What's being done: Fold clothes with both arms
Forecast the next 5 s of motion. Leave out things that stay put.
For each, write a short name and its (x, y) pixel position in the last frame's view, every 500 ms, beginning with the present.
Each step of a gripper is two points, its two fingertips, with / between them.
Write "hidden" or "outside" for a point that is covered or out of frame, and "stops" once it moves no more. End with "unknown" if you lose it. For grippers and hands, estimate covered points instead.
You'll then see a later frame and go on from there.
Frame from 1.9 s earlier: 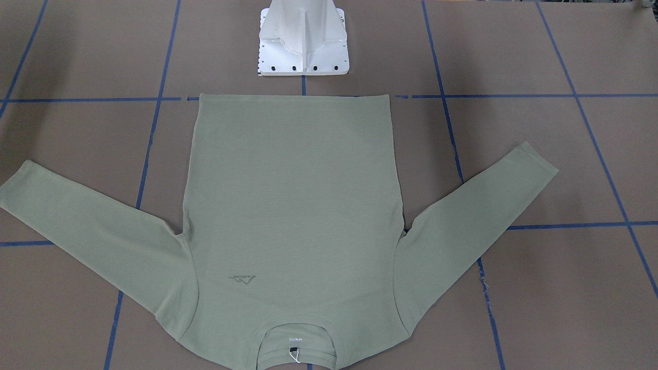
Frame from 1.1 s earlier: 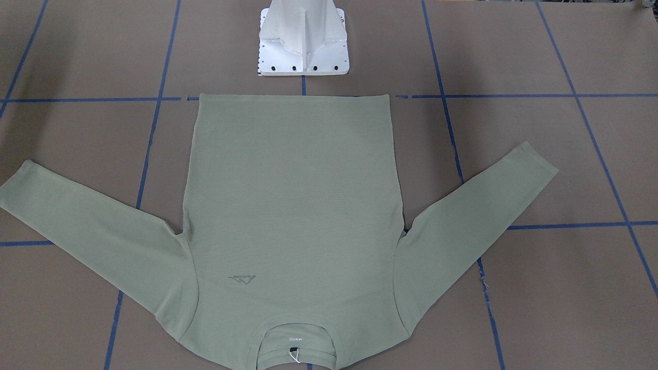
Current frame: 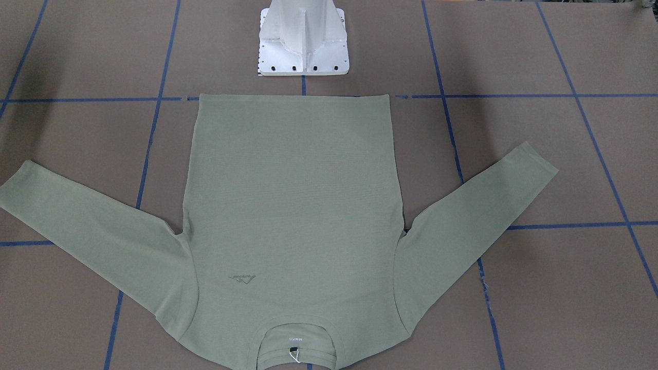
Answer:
robot's right gripper: outside outside (4, 188)/outside (7, 198)/outside (8, 200)/outside (11, 196)/outside (10, 196)/outside (6, 198)/outside (6, 197)/(5, 198) (18, 178)/(17, 178) (79, 165)/(78, 165)

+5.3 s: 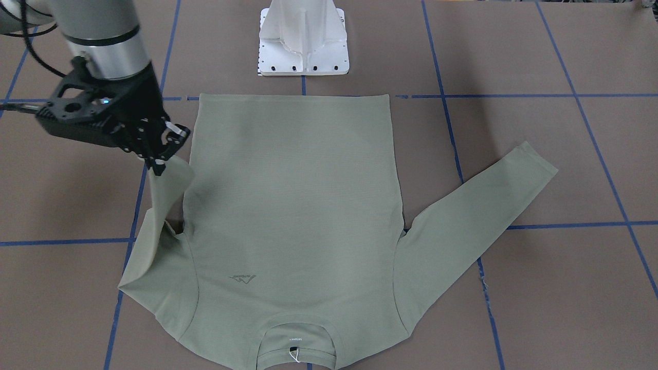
robot's left gripper: outside outside outside outside outside outside (643, 149)/(602, 129) (585, 156)/(548, 140) (555, 156)/(522, 142) (539, 154)/(513, 142) (525, 149)/(524, 149)
robot's right gripper: (157, 172)/(156, 172) (302, 202)/(300, 202) (363, 210)/(362, 210) (384, 211)/(381, 210) (415, 210)/(388, 202) (406, 216)/(357, 201) (297, 228)/(243, 220) (139, 193)/(83, 196) (40, 161)/outside (29, 155)/outside (28, 155)/outside

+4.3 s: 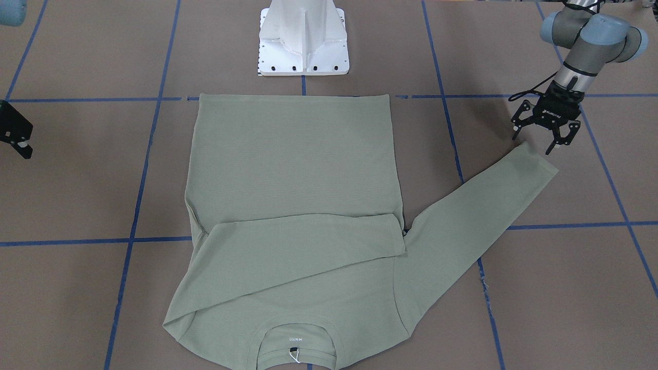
green long-sleeve shirt: (321, 235) (320, 235) (320, 235) (316, 237) (310, 238) (304, 237) (298, 237) stops
robot's left gripper: (545, 154)/(514, 141) (531, 153)/(517, 146) (522, 149)/(521, 148) (497, 159)/(496, 159) (426, 197)/(425, 197) (324, 222)/(323, 222) (256, 201)/(255, 200) (236, 175)/(235, 175) (228, 167)/(214, 154) (253, 174)/(222, 146) (342, 180)/(306, 155)
robot's right gripper: (29, 156)/outside (28, 155)/outside (28, 155)/outside (16, 151)/outside outside outside outside outside outside (34, 161)/outside (153, 173)/(105, 181)

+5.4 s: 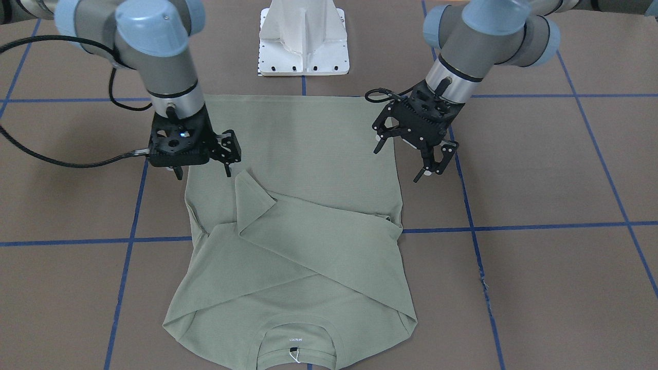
robot's left gripper: (412, 180)/(377, 154) (427, 175)/(392, 148) (429, 174)/(394, 147) (430, 174)/(395, 147) (430, 174)/(395, 147) (429, 174)/(395, 147) (428, 173)/(393, 147) (425, 172)/(390, 146) (424, 172)/(390, 145) (426, 173)/(391, 146) (425, 155)/(389, 135)
robot's right gripper: (227, 174)/(182, 177) (272, 198)/(241, 197) (280, 200)/(257, 199) (280, 203)/(261, 202) (280, 208)/(265, 207) (269, 209)/(269, 209) (238, 197)/(238, 197) (203, 203)/(203, 203) (193, 211)/(193, 211) (224, 202)/(195, 205) (226, 147)/(185, 147)

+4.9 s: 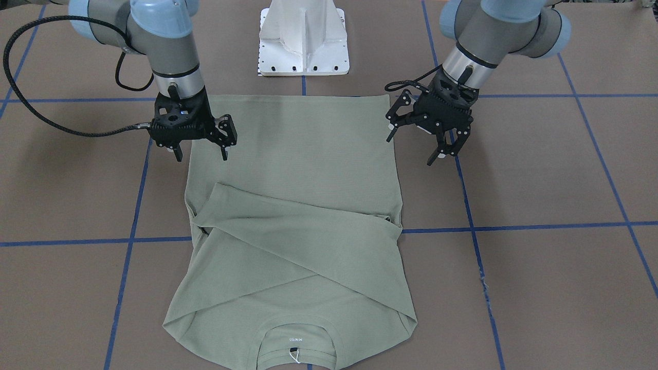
robot's left gripper: (427, 165)/(391, 143) (422, 121)/(387, 105) (394, 91)/(371, 87) (389, 93)/(370, 93) (394, 97)/(376, 97) (392, 97)/(376, 97) (392, 98)/(376, 99) (387, 99)/(379, 99) (385, 100)/(384, 100) (382, 96)/(381, 96) (373, 84)/(373, 84)
robot's right gripper: (226, 162)/(184, 163) (233, 114)/(198, 114) (225, 84)/(196, 82) (223, 82)/(194, 80) (223, 83)/(194, 81) (223, 83)/(194, 81) (223, 83)/(194, 81) (223, 83)/(194, 81) (223, 83)/(194, 81) (214, 88)/(187, 85) (212, 93)/(194, 89)

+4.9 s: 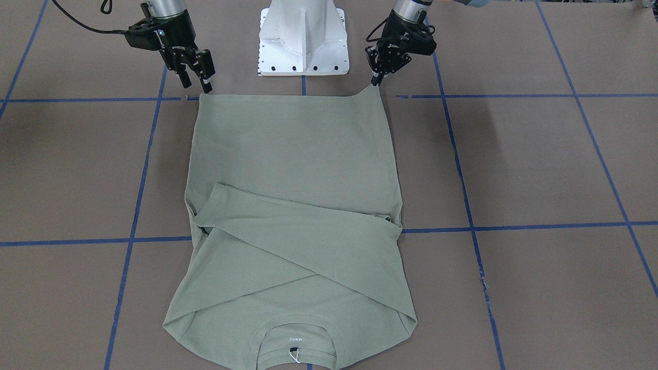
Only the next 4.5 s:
green long-sleeve shirt: (294, 235) (294, 235) (294, 235) (294, 235) (294, 235) (294, 235) (293, 234) (291, 210) (288, 176) (287, 171)
robot's left gripper: (375, 86)/(374, 86) (372, 83)/(371, 83) (372, 82)/(371, 82) (372, 82)/(371, 82) (372, 82)/(371, 82) (372, 82)/(372, 82) (372, 81)/(371, 81) (383, 47)/(382, 47) outside (376, 69)/(375, 68)
robot's right gripper: (209, 93)/(189, 88) (210, 96)/(194, 92) (208, 97)/(193, 93) (211, 99)/(196, 95) (211, 101)/(198, 97) (209, 102)/(200, 99) (205, 98)/(205, 98) (196, 37)/(195, 37) (186, 12)/(185, 11) (194, 62)/(193, 62)

